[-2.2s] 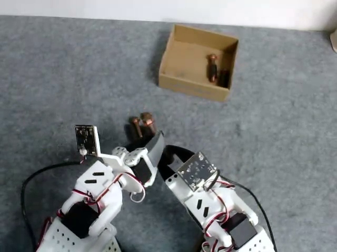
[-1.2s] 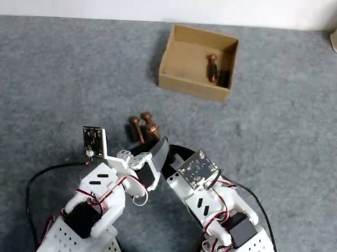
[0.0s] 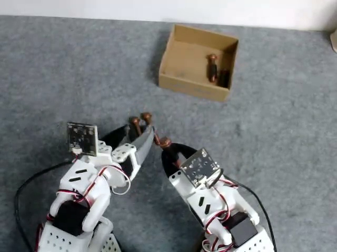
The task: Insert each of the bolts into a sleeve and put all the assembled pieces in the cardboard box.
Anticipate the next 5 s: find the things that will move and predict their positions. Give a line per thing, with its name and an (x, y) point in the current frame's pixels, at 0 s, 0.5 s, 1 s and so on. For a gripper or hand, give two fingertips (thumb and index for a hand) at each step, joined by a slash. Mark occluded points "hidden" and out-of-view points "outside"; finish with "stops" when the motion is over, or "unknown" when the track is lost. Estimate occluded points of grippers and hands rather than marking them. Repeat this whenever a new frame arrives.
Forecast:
copper bolt: (171, 153) (186, 122) (201, 91) (213, 66) (209, 65) (198, 65) (194, 64) stops
black sleeve: (172, 155) hidden hidden hidden hidden (198, 67) (194, 66) stops
copper bolt with black sleeve: (212, 68) hidden hidden hidden hidden hidden (213, 79) stops
left gripper: (128, 125)/(152, 125) (126, 124)/(142, 124) (124, 122)/(133, 122) (123, 120)/(126, 121) (124, 120)/(126, 120) (123, 120)/(126, 120) (119, 120)/(122, 121) (121, 124)/(124, 124) (101, 118)/(105, 118) (113, 118)/(117, 118) (95, 118)/(99, 117)
right gripper: (164, 151)/(172, 144) (180, 121)/(189, 117) (197, 92)/(206, 89) (210, 69)/(219, 67) (210, 68)/(221, 66) (216, 60)/(238, 57) (235, 19)/(270, 21) (189, 122)/(242, 94) (156, 165)/(193, 130) (145, 160)/(182, 128) (137, 152)/(165, 126)
hand on the right: outside outside outside (249, 228)/(268, 219) (251, 244)/(274, 231) outside outside outside outside outside outside

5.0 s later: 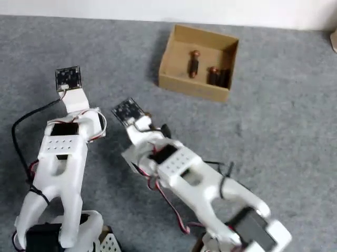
copper bolt: (151, 128) hidden hidden hidden hidden (144, 133) (144, 133) (144, 133) (144, 133) (144, 133) (138, 130)
left gripper: (95, 118)/(99, 117) (95, 118)/(99, 117) (95, 118)/(99, 117) (95, 118)/(99, 117) (95, 118)/(99, 117) (95, 118)/(99, 117) (106, 122)/(112, 120) (119, 127)/(129, 125) (133, 132)/(145, 129) (139, 133)/(148, 131) (135, 129)/(142, 127)
right gripper: (137, 152)/(165, 126) (142, 140)/(160, 130) (144, 137)/(156, 131) (145, 137)/(155, 132) (147, 137)/(156, 132) (148, 137)/(157, 132) (160, 137)/(170, 132) (175, 137)/(187, 133) (190, 138)/(204, 134) (193, 138)/(207, 134) (194, 138)/(208, 134)

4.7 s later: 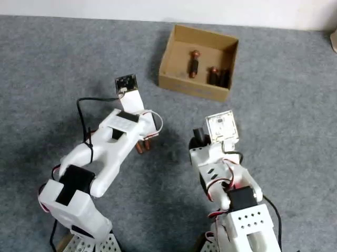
copper bolt: (144, 133) (135, 129) (128, 122) (148, 132) (154, 137) (149, 130) (151, 131) (153, 133) (157, 137) (165, 146) (175, 157)
black sleeve: (200, 137) (201, 134) (168, 155) (168, 155) (168, 155) (168, 156) (169, 155) (172, 154) (175, 154) hidden hidden
left gripper: (140, 133)/(147, 131) (131, 126)/(138, 124) (124, 117)/(132, 113) (146, 127)/(152, 124) (152, 131)/(157, 129) (146, 125)/(152, 122) (147, 126)/(154, 123) (148, 128)/(155, 124) (153, 134)/(160, 131) (158, 139)/(170, 137) (162, 143)/(182, 144)
right gripper: (193, 139)/(207, 136) (194, 137)/(209, 133) (162, 158)/(173, 151) (162, 158)/(173, 151) (162, 159)/(173, 151) (162, 159)/(172, 151) (163, 158)/(173, 150) (165, 156)/(176, 149) (169, 157)/(179, 150) (170, 159)/(180, 151) (171, 161)/(181, 153)

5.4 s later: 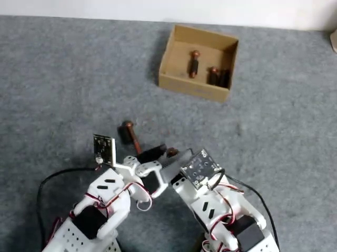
copper bolt: (194, 64) (194, 64) (194, 64) (194, 64) (194, 64) (194, 64) (194, 64) (192, 64) (183, 62) (175, 61) (172, 60)
black sleeve: (194, 66) (194, 66) (194, 66) (194, 66) (194, 66) (194, 66) (194, 66) (192, 66) (182, 64) (174, 63) (172, 62)
copper bolt: (182, 165) (184, 164) (187, 160) (195, 144) (206, 108) (220, 69) hidden (201, 79) hidden hidden hidden
black sleeve: hidden hidden (186, 158) (193, 142) (201, 121) hidden hidden (199, 78) hidden hidden hidden
left gripper: (165, 147)/(191, 150) (154, 143)/(184, 145) (142, 137)/(167, 135) (134, 131)/(138, 131) (118, 122)/(121, 122) (117, 121)/(120, 121) (118, 122)/(122, 122) (118, 122)/(122, 122) (116, 126)/(120, 126) (111, 128)/(115, 128) (106, 128)/(110, 128)
right gripper: (172, 162)/(181, 154) (172, 159)/(182, 151) (175, 152)/(186, 145) (185, 138)/(197, 133) (200, 106)/(211, 102) (214, 70)/(223, 68) (210, 72)/(220, 70) (210, 72)/(226, 68) (221, 58)/(246, 54) (211, 51)/(250, 42) (175, 90)/(225, 68)
hand on the right: outside outside outside outside outside (260, 238)/(279, 229) (242, 233)/(252, 218) outside outside outside outside

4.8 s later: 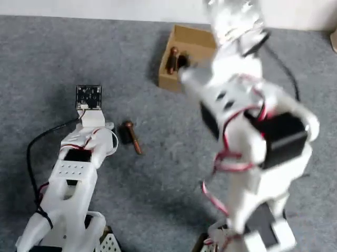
copper bolt: (134, 137) (134, 137) (134, 137) hidden hidden (131, 142) (130, 146) (132, 147) hidden hidden hidden
black sleeve: (125, 135) (125, 135) (125, 135) (125, 136) (125, 136) (122, 138) (120, 145) (119, 152) (116, 159) hidden hidden
left gripper: (106, 128)/(110, 128) (106, 128)/(110, 128) (98, 127)/(102, 127) (90, 125)/(95, 124) (87, 124)/(92, 123) (87, 124)/(92, 123) (87, 124)/(92, 123) (85, 124)/(89, 123) (82, 122)/(86, 121) (80, 122)/(84, 121) (76, 121)/(80, 120)
right gripper: (182, 56)/(235, 39) (164, 142)/(209, 112) (145, 152)/(180, 124) (135, 152)/(162, 128) (132, 149)/(157, 129) (132, 148)/(145, 137) (133, 146)/(141, 138) (128, 152)/(135, 145) (118, 168)/(128, 157) (119, 170)/(132, 157) (120, 161)/(134, 151)

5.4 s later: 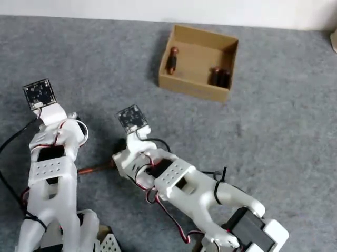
black sleeve: (121, 146) hidden hidden hidden hidden hidden hidden (210, 147) (210, 150) (209, 153) (209, 154)
left gripper: (73, 120)/(77, 119) (69, 120)/(73, 119) (65, 120)/(69, 119) (61, 119)/(65, 118) (59, 119)/(63, 117) (66, 128)/(70, 131) (78, 142)/(81, 153) (88, 155)/(91, 171) (91, 157)/(94, 172) (93, 160)/(96, 173) (95, 161)/(98, 174)
right gripper: (121, 154)/(136, 146) (119, 151)/(136, 145) (117, 148)/(135, 145) (117, 147)/(134, 146) (119, 147)/(131, 148) (142, 148)/(152, 149) (179, 150)/(189, 149) (208, 152)/(219, 150) (207, 154)/(218, 153) (207, 157)/(218, 155) (206, 158)/(217, 156)

